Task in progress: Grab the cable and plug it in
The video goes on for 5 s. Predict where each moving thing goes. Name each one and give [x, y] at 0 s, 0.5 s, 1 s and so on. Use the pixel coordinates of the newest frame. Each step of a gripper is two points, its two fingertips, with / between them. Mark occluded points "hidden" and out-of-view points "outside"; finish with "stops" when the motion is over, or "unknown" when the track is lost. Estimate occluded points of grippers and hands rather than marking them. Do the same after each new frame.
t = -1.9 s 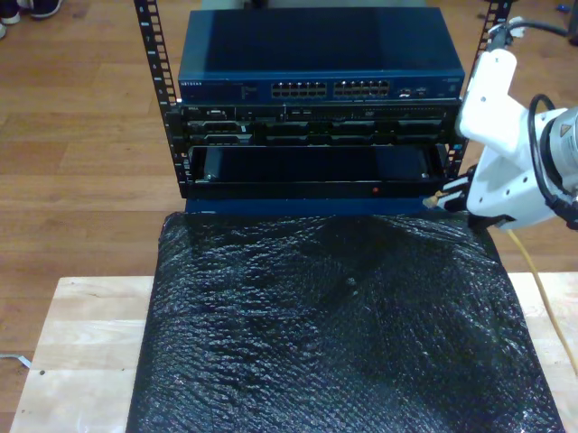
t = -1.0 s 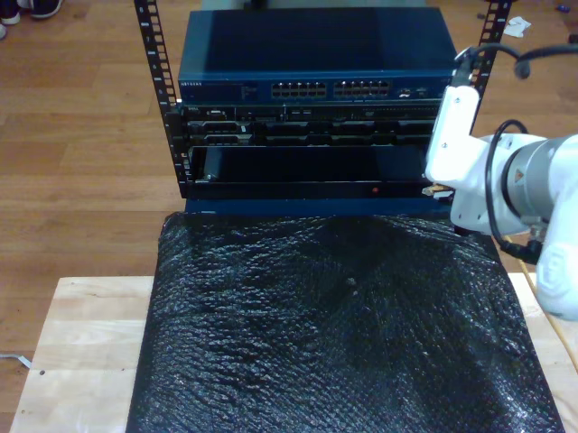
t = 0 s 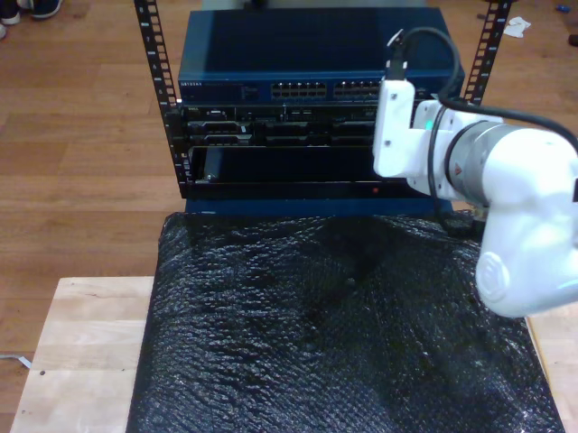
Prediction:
yellow ethernet cable: [492, 242] [485, 243] [479, 244] [474, 243] [469, 242] [467, 242] [470, 232] [471, 234] [474, 227] [479, 221] [480, 222]
robot's right gripper: [409, 139]/[410, 132] [392, 127]/[393, 119] [387, 148]/[387, 141] [372, 132]/[372, 125] [370, 139]/[370, 132] [368, 128]/[368, 121] [379, 122]/[379, 115] [378, 128]/[378, 121] [388, 112]/[389, 106] [412, 102]/[414, 97] [408, 101]/[410, 96]

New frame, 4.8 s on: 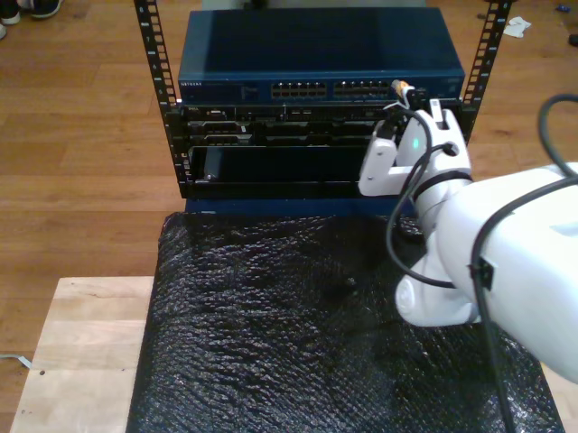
yellow ethernet cable: [481, 221] [478, 224] [477, 224] [471, 225] stops
robot's right gripper: [409, 101]/[411, 96] [408, 107]/[409, 102] [408, 106]/[409, 102] [401, 109]/[402, 104] [398, 107]/[399, 102] [394, 110]/[395, 106] [392, 107]/[393, 102] stops

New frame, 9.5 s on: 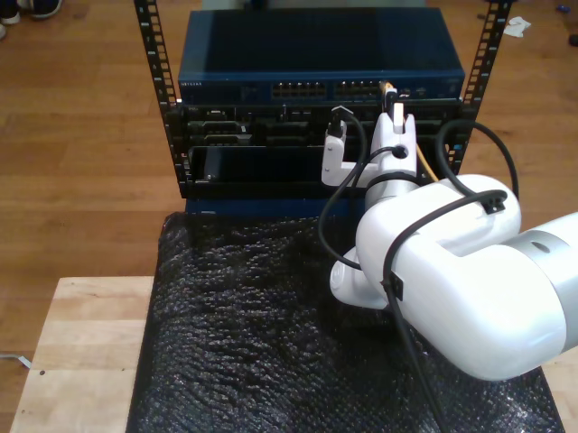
robot's right gripper: [394, 102]/[394, 98] [390, 103]/[391, 98] [390, 98]/[391, 93] [391, 98]/[392, 93] [389, 109]/[393, 88] [383, 125]/[388, 88] [411, 125]/[417, 71] [501, 169]/[495, 112] outside outside outside

